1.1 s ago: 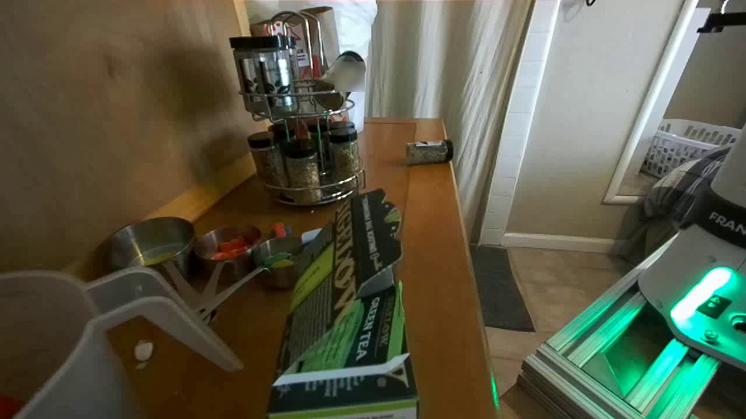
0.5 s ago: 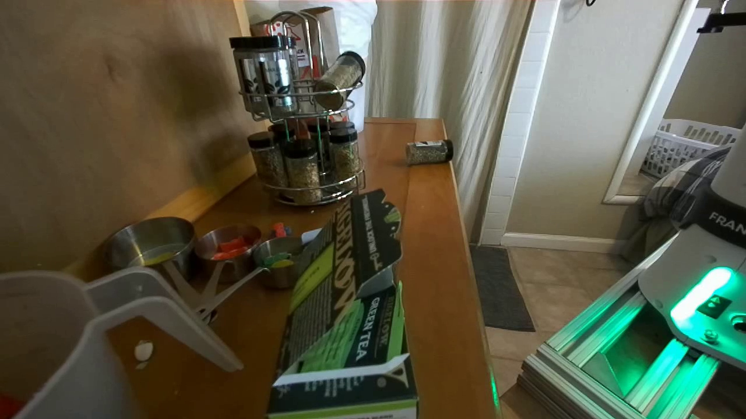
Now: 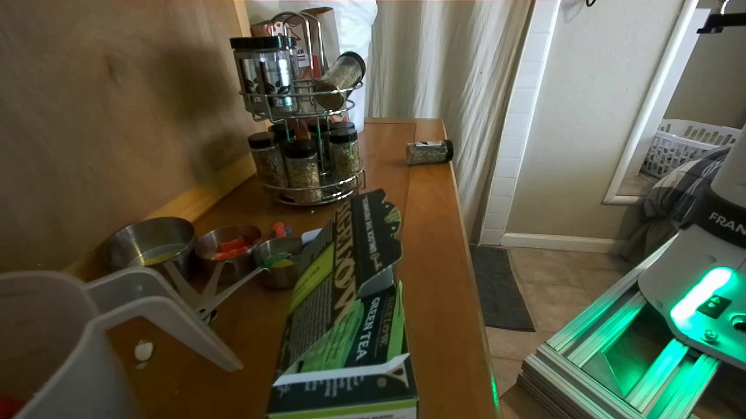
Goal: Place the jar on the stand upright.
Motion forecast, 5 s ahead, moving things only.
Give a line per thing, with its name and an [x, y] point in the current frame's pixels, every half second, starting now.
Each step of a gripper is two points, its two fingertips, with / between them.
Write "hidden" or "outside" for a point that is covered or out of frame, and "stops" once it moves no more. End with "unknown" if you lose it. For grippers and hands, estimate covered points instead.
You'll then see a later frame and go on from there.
spice jar with black lid: [339, 80] [339, 80] [339, 80] [339, 80] [339, 80] [339, 80] [339, 80] [339, 79] [338, 74] [344, 63] [353, 49]
gripper: outside outside outside [403, 25]/[342, 21] [392, 42]/[335, 36] [390, 80]/[339, 79] [377, 75]/[329, 76] [365, 82]/[336, 84] [365, 80]/[339, 82] [367, 46]/[340, 47] [376, 36]/[348, 38]

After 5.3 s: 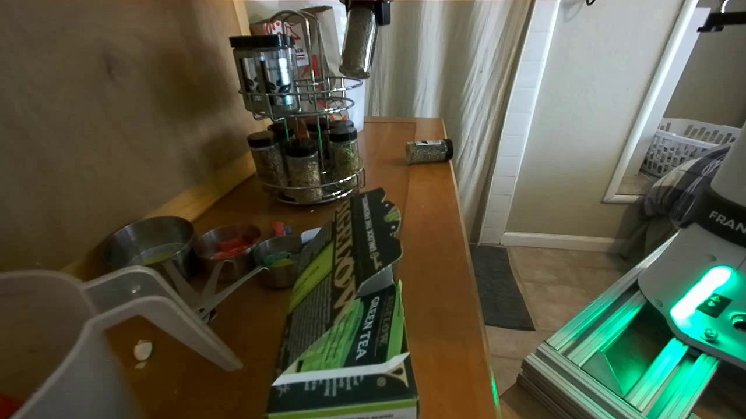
spice jar with black lid: [359, 40] [363, 18] [354, 8] [338, 19] [322, 30] [313, 44] [309, 54] [308, 65] [308, 70] stops
gripper: [382, 26]/[356, 26] outside outside outside outside [332, 23]/[294, 18] [325, 33]/[288, 28] [325, 44]/[289, 41] [336, 49]/[286, 46] [344, 40]/[277, 35] [336, 25]/[265, 15]

